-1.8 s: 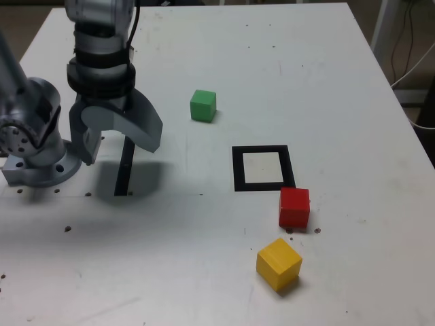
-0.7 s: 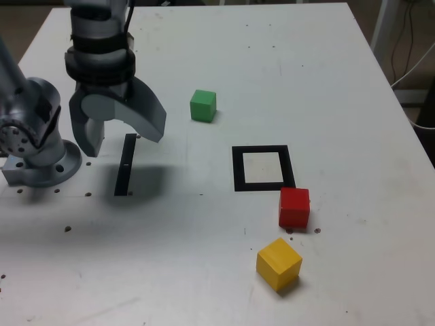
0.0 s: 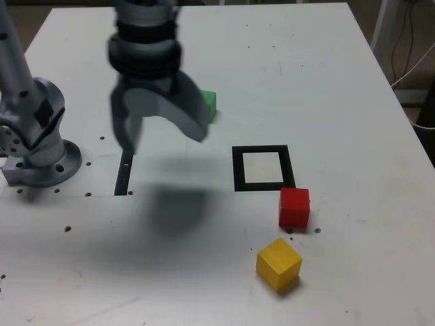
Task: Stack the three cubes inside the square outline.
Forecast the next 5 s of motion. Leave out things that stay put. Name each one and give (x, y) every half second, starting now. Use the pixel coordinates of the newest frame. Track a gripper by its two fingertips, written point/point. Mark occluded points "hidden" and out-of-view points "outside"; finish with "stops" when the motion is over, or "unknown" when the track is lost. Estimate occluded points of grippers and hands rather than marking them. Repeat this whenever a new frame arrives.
red cube: (294, 208) (294, 208) (294, 208) (294, 208) (294, 208) (294, 208) (294, 208) (293, 208) (284, 191) (269, 163) (260, 149)
gripper: (204, 155)/(139, 144) (257, 170)/(187, 155) (297, 184)/(227, 168) (323, 202)/(253, 183) (324, 214)/(259, 194) (324, 232)/(265, 211) (302, 224)/(272, 213) (301, 222)/(274, 213) (300, 222)/(274, 212) (280, 182)/(253, 174) (271, 161)/(245, 155)

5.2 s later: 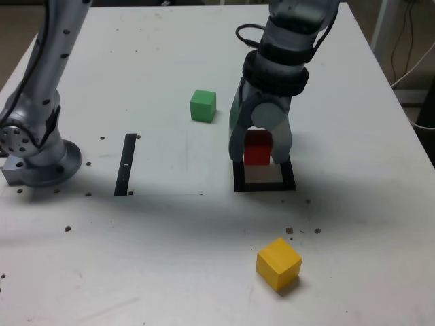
red cube: (258, 147) (261, 156) (260, 160) (260, 162) (260, 162) (260, 162) hidden hidden hidden hidden (260, 162)
gripper: (268, 162)/(243, 157) (272, 170)/(247, 164) (294, 181)/(245, 170) (297, 179)/(241, 166) (293, 159)/(233, 148) (300, 182)/(233, 167) (314, 238)/(241, 217) (316, 261)/(242, 236) (315, 269)/(247, 229) (314, 277)/(255, 223) (307, 296)/(254, 240)

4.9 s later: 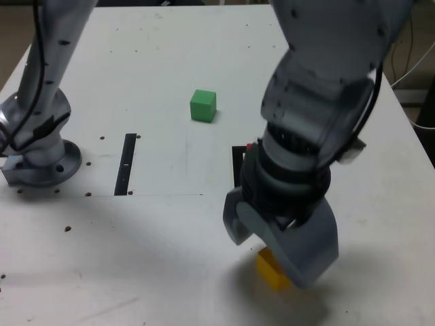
yellow cube: (279, 264) (279, 264) (279, 264) (275, 233) (271, 203) (262, 163) (255, 130) (258, 126) (260, 132) (261, 139) (264, 142)
gripper: (308, 289)/(254, 234) (291, 294)/(256, 257) (286, 283)/(262, 259) (287, 283)/(264, 259) (287, 253)/(261, 231) (282, 171)/(252, 159) (268, 140)/(238, 135) (275, 138)/(247, 134) (277, 147)/(250, 143) (276, 151)/(249, 147) (305, 159)/(246, 148)

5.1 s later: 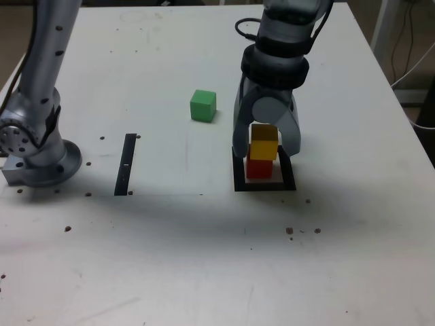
green cube: (203, 106) (203, 106) (203, 106) (203, 106) (203, 106) (203, 106) (203, 106) (203, 106) (203, 106) (204, 103) (207, 96)
gripper: (304, 159)/(245, 148) (306, 136)/(244, 128) (300, 121)/(237, 115) (249, 104)/(194, 99) (231, 94)/(178, 88) (227, 90)/(176, 82) (234, 96)/(185, 80) (231, 108)/(184, 90) (221, 117)/(190, 105) (212, 114)/(194, 107) (212, 114)/(194, 107)

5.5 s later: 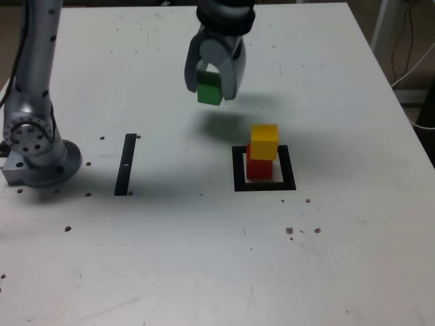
green cube: (211, 88) (229, 76) (249, 84) (262, 102) (263, 111) (262, 117) (261, 121) stops
gripper: (222, 99)/(203, 91) (243, 84)/(221, 77) (266, 93)/(241, 88) (275, 114)/(250, 108) (274, 121)/(250, 115) (274, 127)/(250, 121) (298, 138)/(246, 122) (299, 138)/(245, 122) (295, 103)/(234, 91) (256, 98)/(195, 85) (188, 118)/(130, 106)

